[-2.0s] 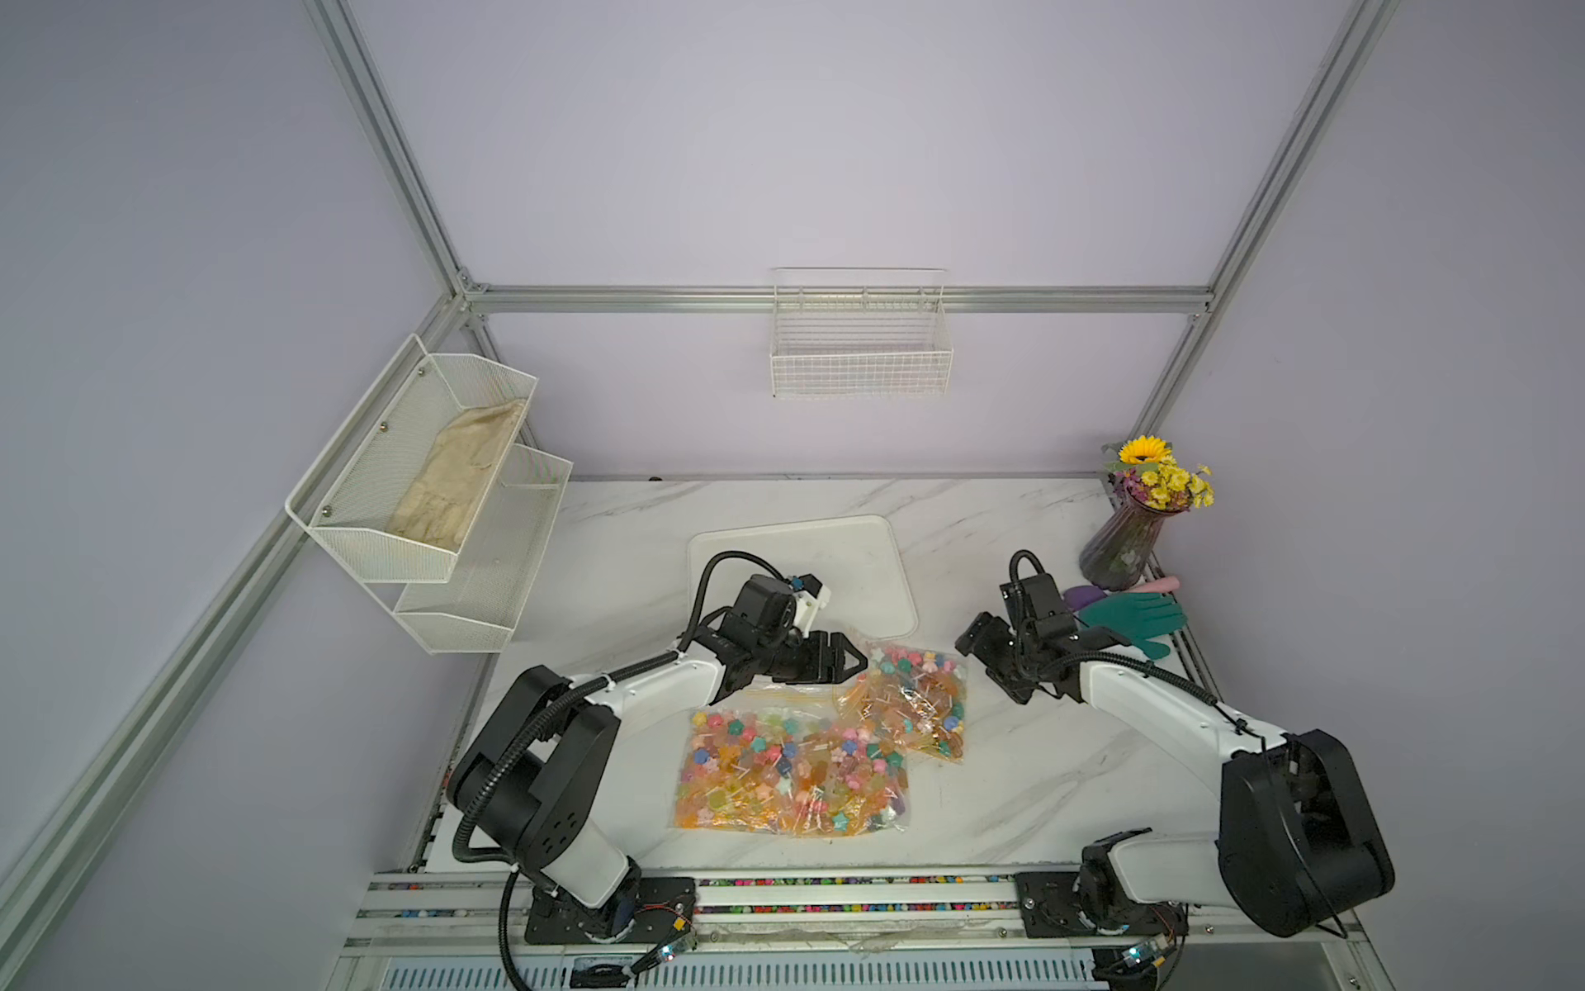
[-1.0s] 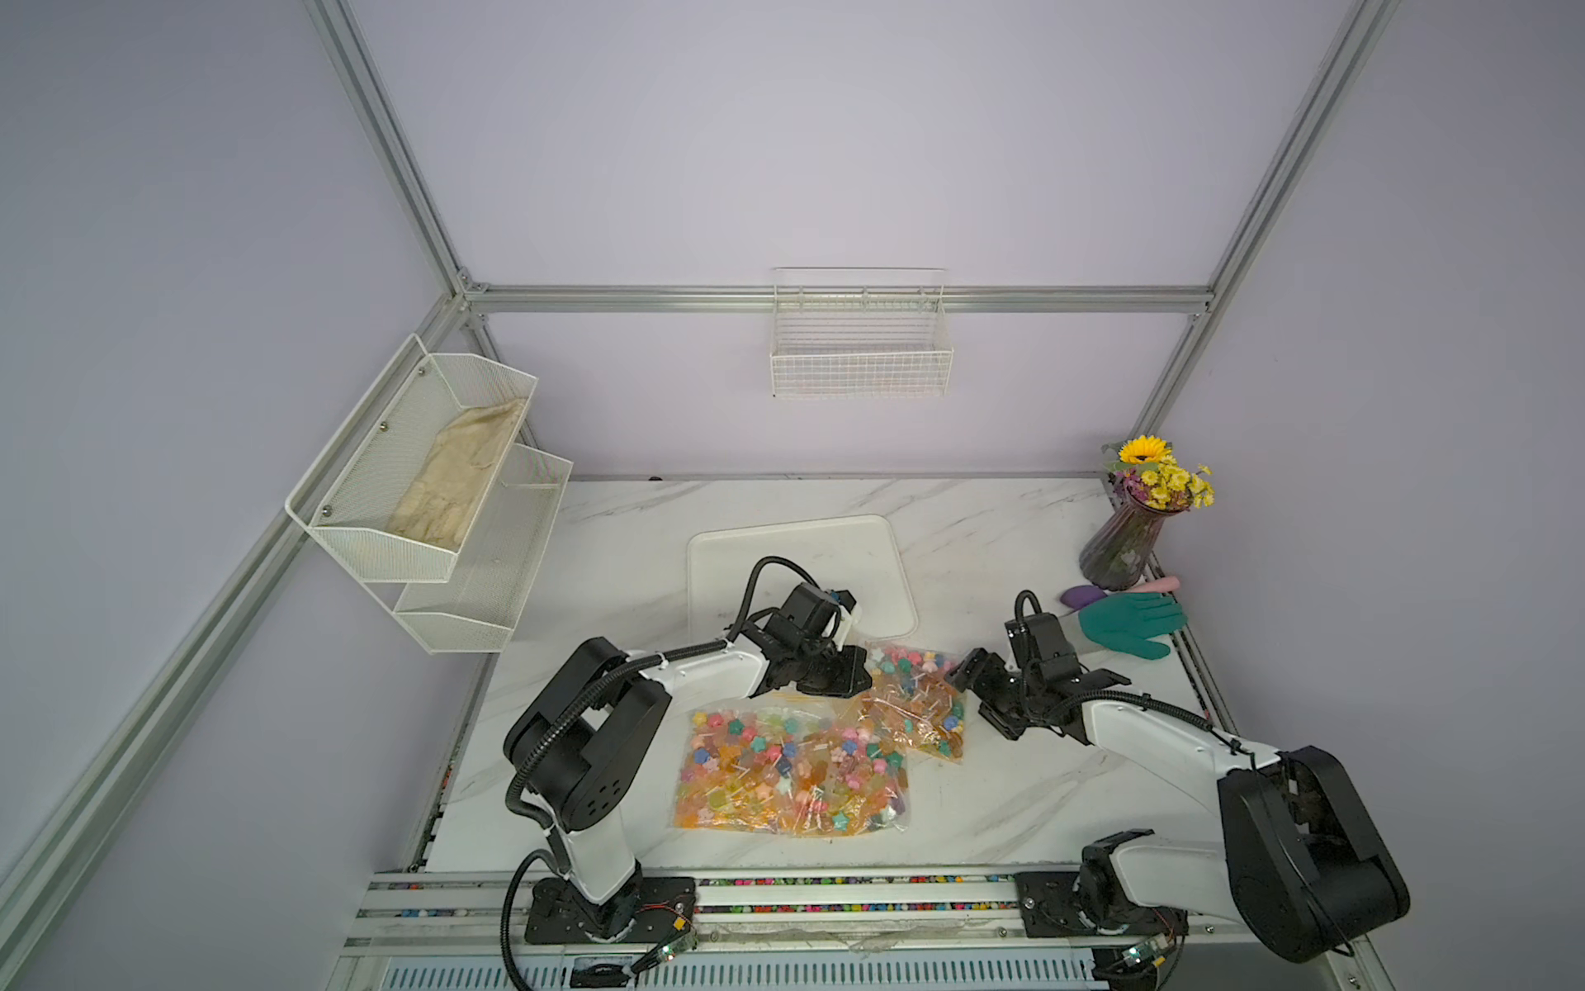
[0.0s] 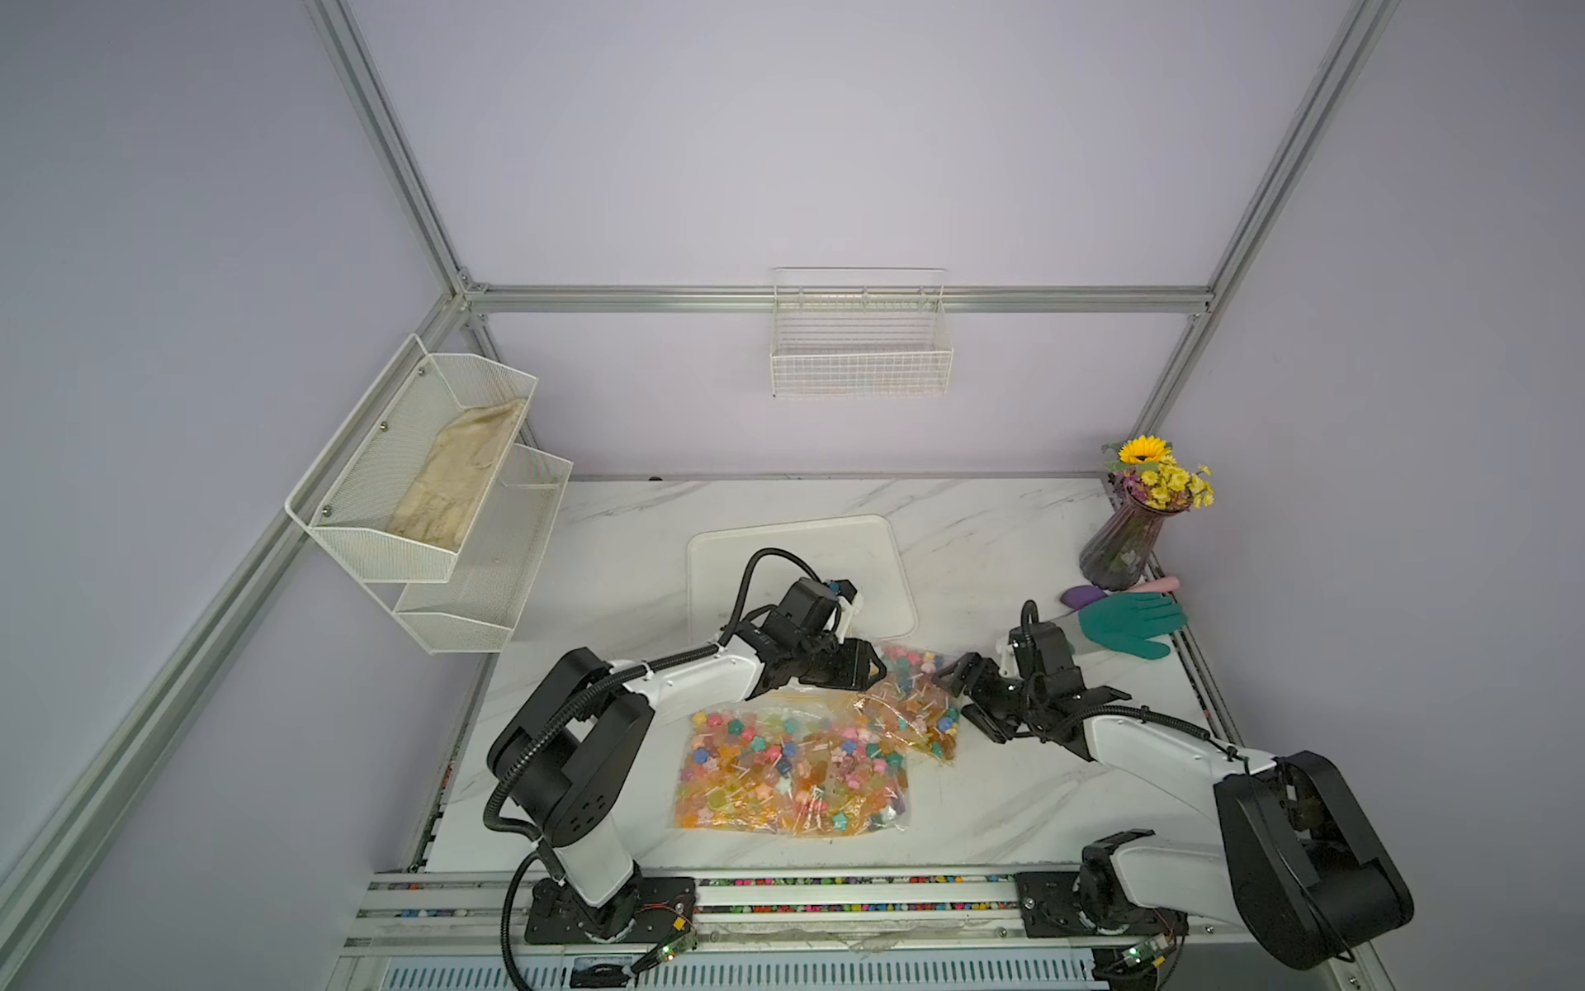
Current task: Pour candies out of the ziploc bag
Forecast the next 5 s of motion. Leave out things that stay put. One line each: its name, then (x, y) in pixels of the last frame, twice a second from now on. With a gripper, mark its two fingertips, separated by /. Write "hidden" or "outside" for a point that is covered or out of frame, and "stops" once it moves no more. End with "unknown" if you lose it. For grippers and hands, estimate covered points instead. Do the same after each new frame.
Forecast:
robot's left gripper: (862, 671)/(886, 672) (860, 650)/(888, 650) (861, 626)/(886, 625) (861, 628)/(886, 627) (856, 633)/(879, 632) (862, 630)/(878, 629) (865, 632)/(868, 632) (876, 621)/(877, 621) (886, 626)/(887, 626) stops
robot's right gripper: (935, 678)/(962, 709) (954, 657)/(982, 691) (949, 648)/(977, 680) (948, 647)/(976, 678) (948, 647)/(976, 678) (948, 647)/(976, 678) (949, 646)/(976, 677) (950, 644)/(976, 674) (950, 649)/(968, 669) (958, 665)/(959, 666) (966, 652)/(968, 653)

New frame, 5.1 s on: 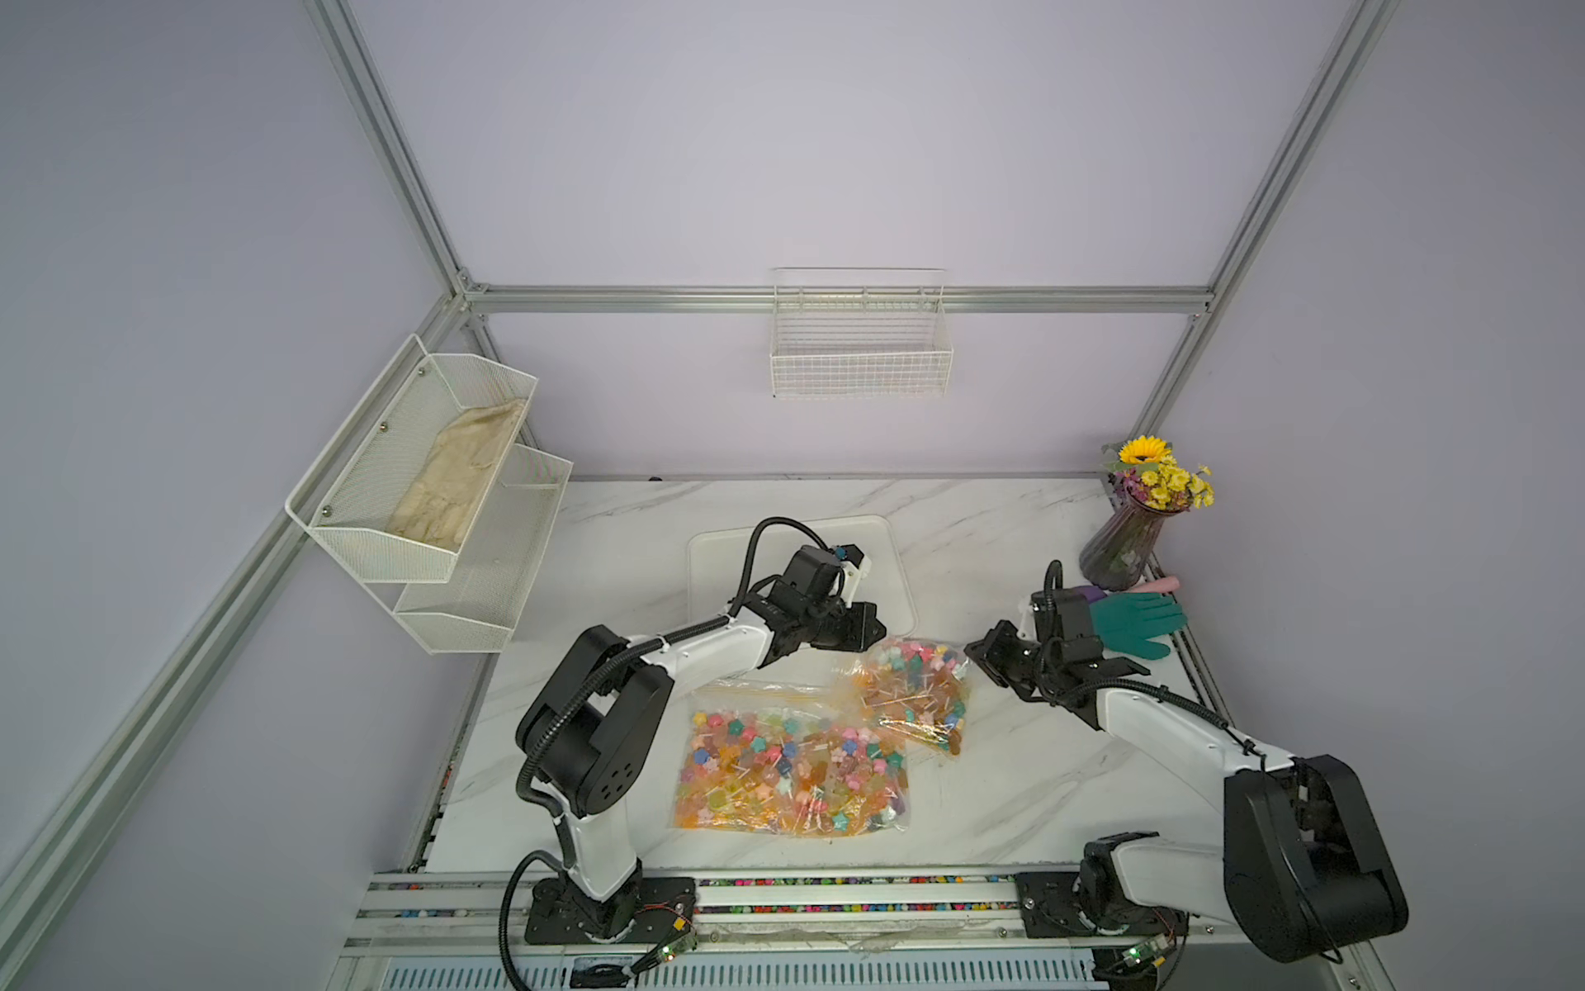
ziploc bag with yellow print: (909, 691) (911, 696) (911, 696) (911, 696) (911, 696) (909, 694) (911, 691) (909, 689) (907, 684) (902, 661) (902, 641)
robot's left gripper: (885, 633)/(886, 633) (886, 645)/(887, 645) (887, 647)/(888, 647) (888, 646)/(889, 646) (888, 647)/(889, 647) (884, 648)/(885, 648) (869, 630)/(885, 631) (887, 628)/(893, 628) (886, 623)/(886, 623) (883, 599)/(884, 599) (875, 586)/(877, 586)
robot's right gripper: (968, 649)/(970, 651) (971, 662)/(973, 664) (954, 658)/(975, 678) (953, 645)/(971, 665) (961, 648)/(965, 652) (967, 645)/(967, 645) (970, 642)/(970, 642) (969, 644)/(969, 644) (969, 643)/(969, 643) (970, 622)/(970, 622) (967, 608)/(967, 608)

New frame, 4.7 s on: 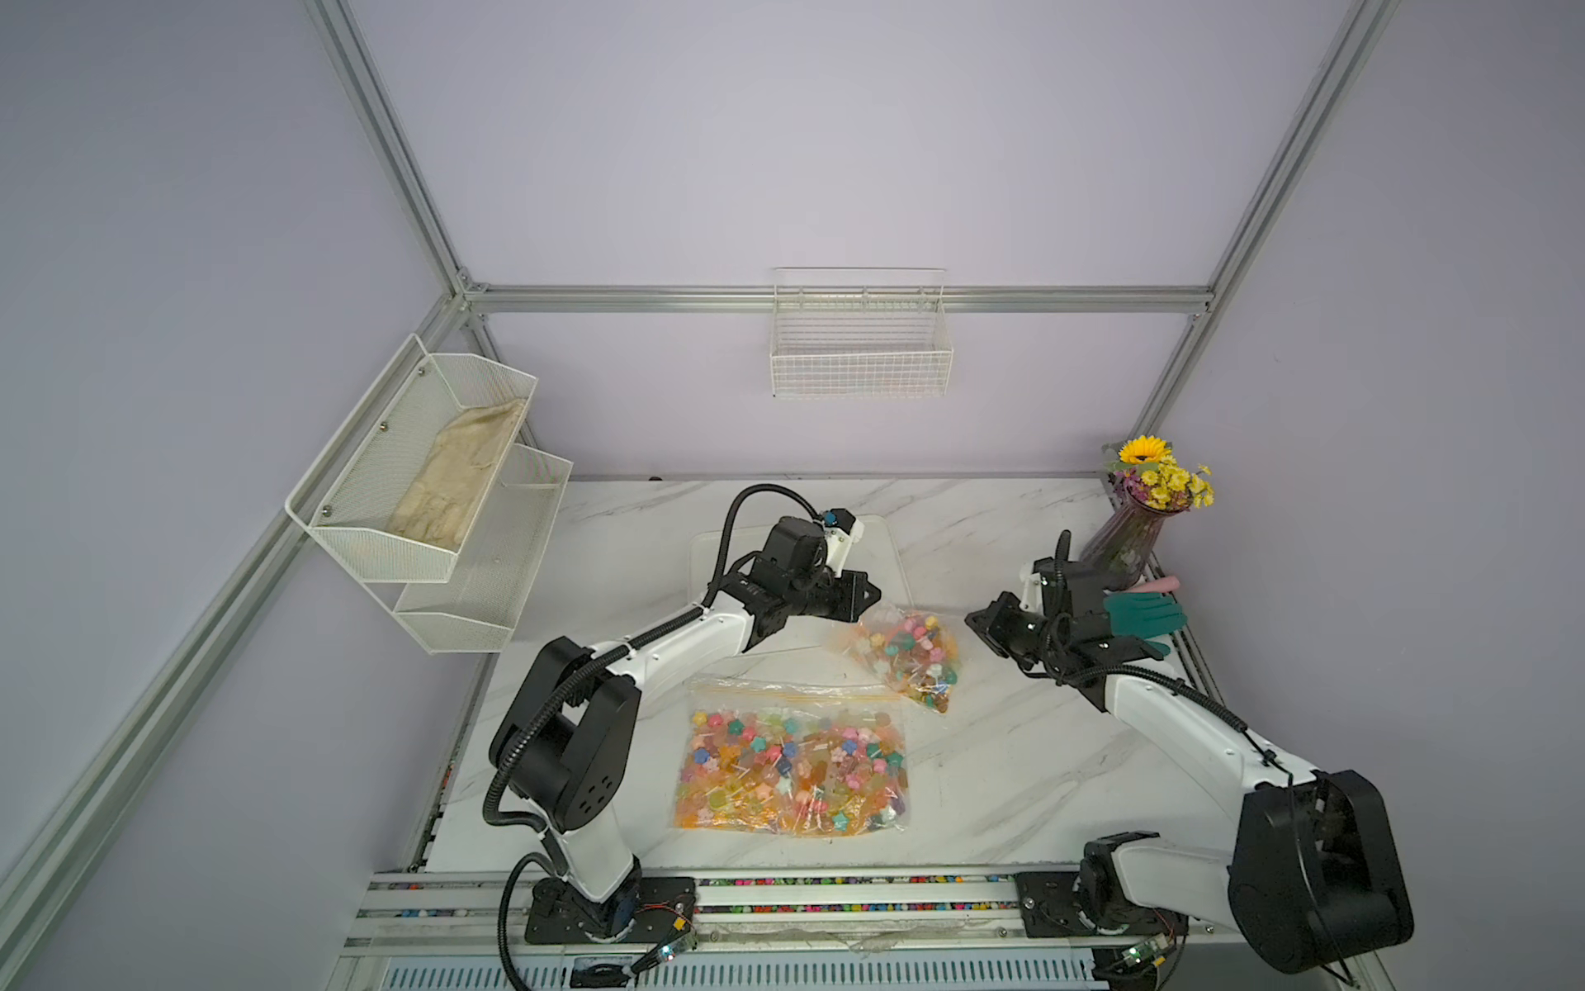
ziploc bag with yellow print: (904, 654) (901, 630) (894, 607) (875, 586) (858, 568) (845, 562) (834, 555) (830, 551) (826, 553) (833, 547) (848, 546)
robot's left gripper: (879, 594)/(880, 594) (868, 569)/(869, 569) (851, 566)/(852, 566) (833, 547)/(834, 547) (818, 535)/(819, 535) (800, 530)/(801, 529) (792, 535)/(793, 535) (779, 550)/(780, 550) (774, 546)/(774, 546) (790, 543)/(791, 543) (806, 545)/(806, 545)
robot's right gripper: (968, 619)/(968, 619) (966, 590)/(966, 590) (942, 563)/(943, 563) (914, 539)/(914, 539) (880, 522)/(880, 522) (855, 505)/(855, 505) (841, 494)/(841, 494) (829, 485)/(829, 485) (823, 487)/(824, 487) (820, 471)/(821, 471) (819, 463)/(819, 463)

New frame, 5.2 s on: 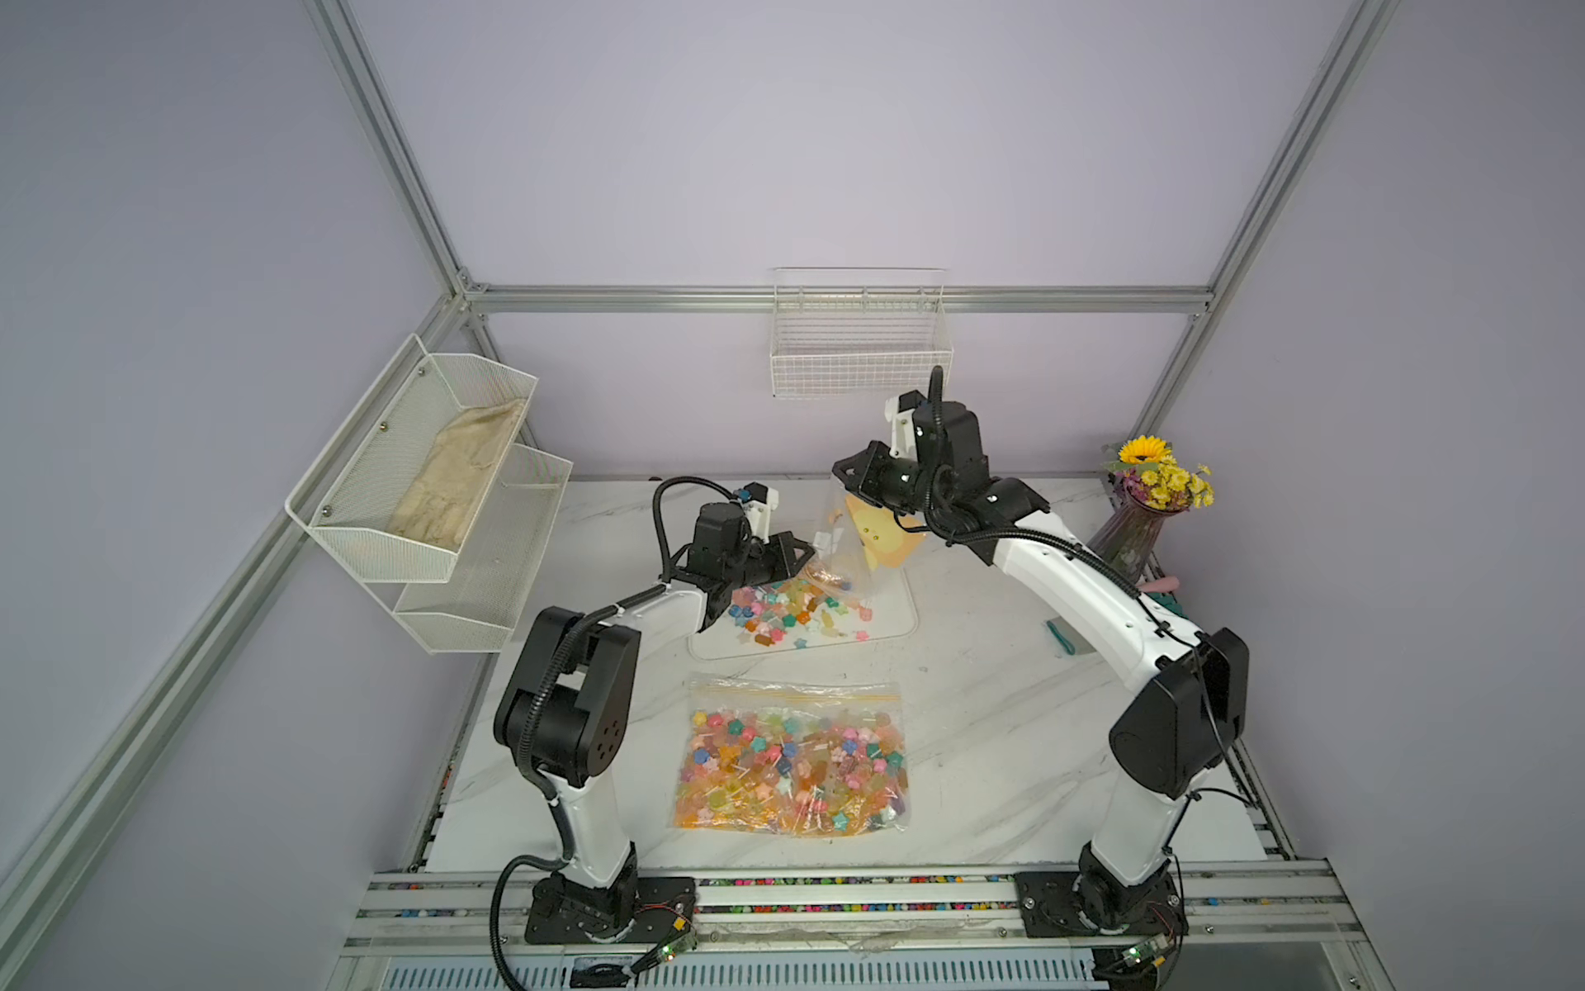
ziploc bag with yellow print: (854, 545) (934, 607) (976, 674) (996, 674) (1017, 674) stops
robot's left gripper: (815, 550)/(816, 550) (877, 573)/(878, 573) (922, 645)/(926, 646) (910, 668)/(929, 671) (851, 604)/(876, 612) (841, 659)/(864, 683) (843, 674)/(866, 698) (848, 683)/(864, 700) (851, 691)/(859, 699) stops
robot's right gripper: (835, 468)/(835, 468) (958, 532)/(958, 532) (1050, 616)/(1050, 616) (1100, 632)/(1100, 632) (1096, 581)/(1127, 614) (1032, 541)/(1066, 565) (1014, 571)/(1047, 593) (1014, 572)/(1046, 593) (1016, 573)/(1048, 594) (1019, 577)/(1051, 597) (945, 663)/(978, 680)

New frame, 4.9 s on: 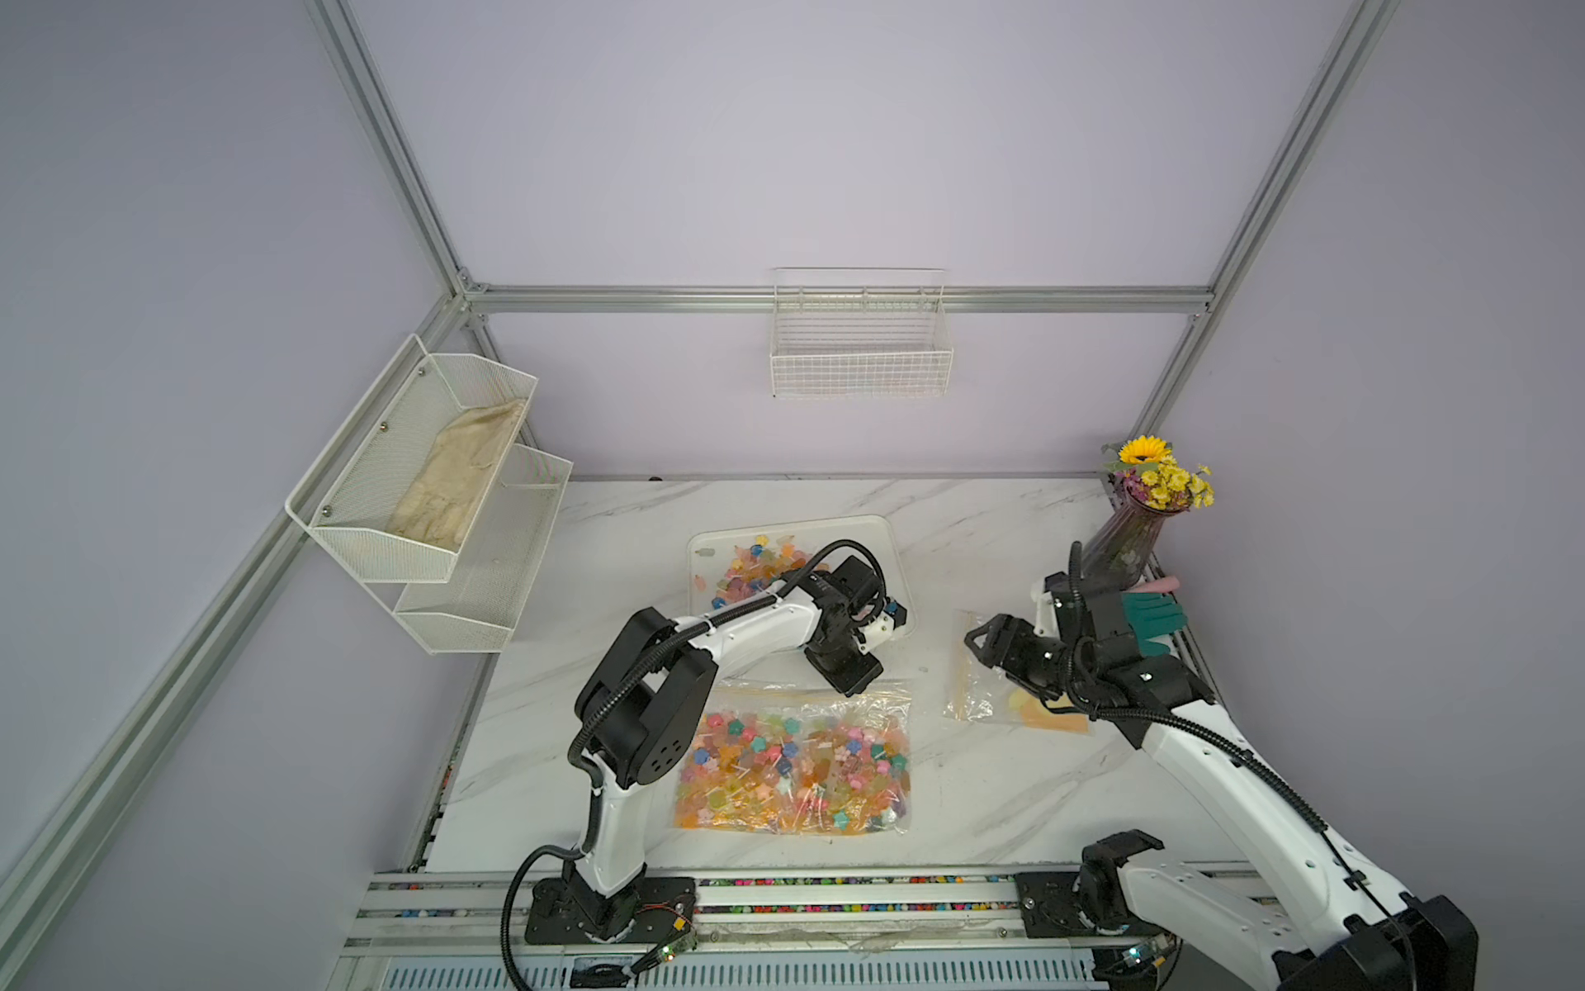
robot's left gripper: (864, 691)/(865, 692) (859, 691)/(860, 692) (847, 688)/(848, 689) (845, 685)/(846, 686) (845, 686)/(846, 686) (844, 685)/(845, 686) (832, 700)/(833, 701) (805, 702)/(825, 709) (723, 644)/(776, 639) (650, 668)/(711, 647) (634, 675)/(696, 650)
robot's right gripper: (964, 640)/(996, 659) (883, 755)/(919, 762) (838, 826)/(876, 824) (838, 826)/(881, 826) (842, 818)/(890, 820) (868, 767)/(910, 776) (894, 731)/(925, 741) (899, 692)/(938, 702) (838, 690)/(879, 694) (797, 718)/(834, 718) (793, 716)/(820, 717)

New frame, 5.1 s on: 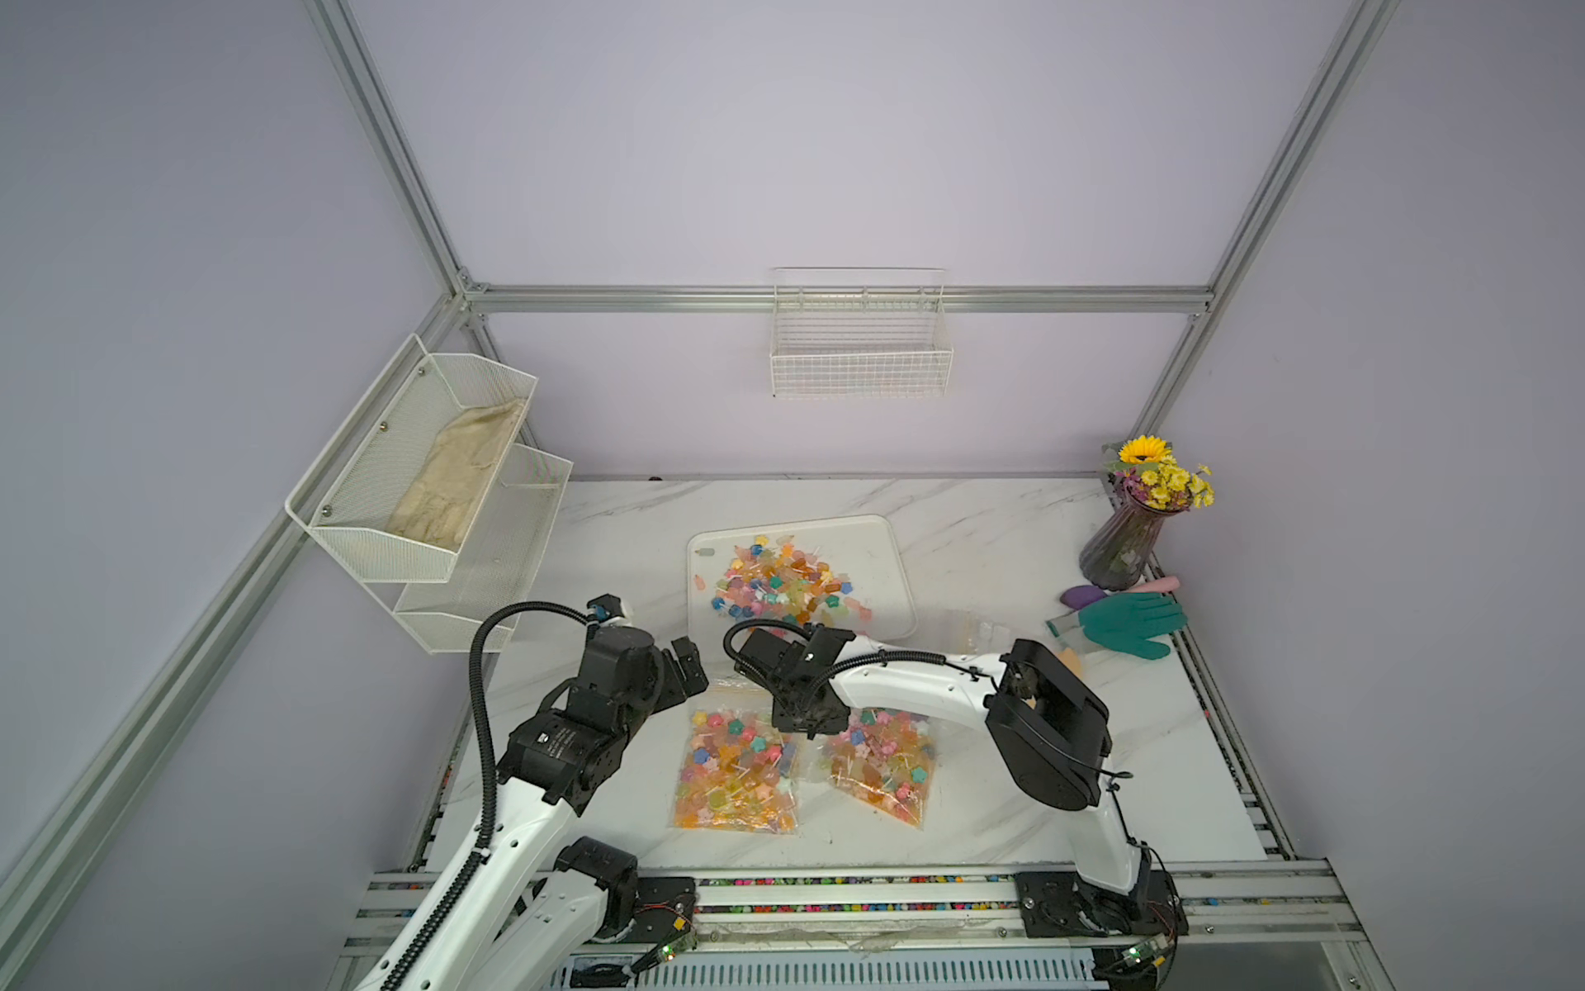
robot's left gripper: (633, 674)/(696, 650) (634, 678)/(697, 654) (638, 681)/(701, 658) (640, 679)/(702, 655) (641, 680)/(703, 656) (670, 684)/(728, 664) (738, 711)/(769, 701) (778, 726)/(800, 722) (789, 724)/(801, 721) (792, 727)/(800, 725) (766, 718)/(794, 712)

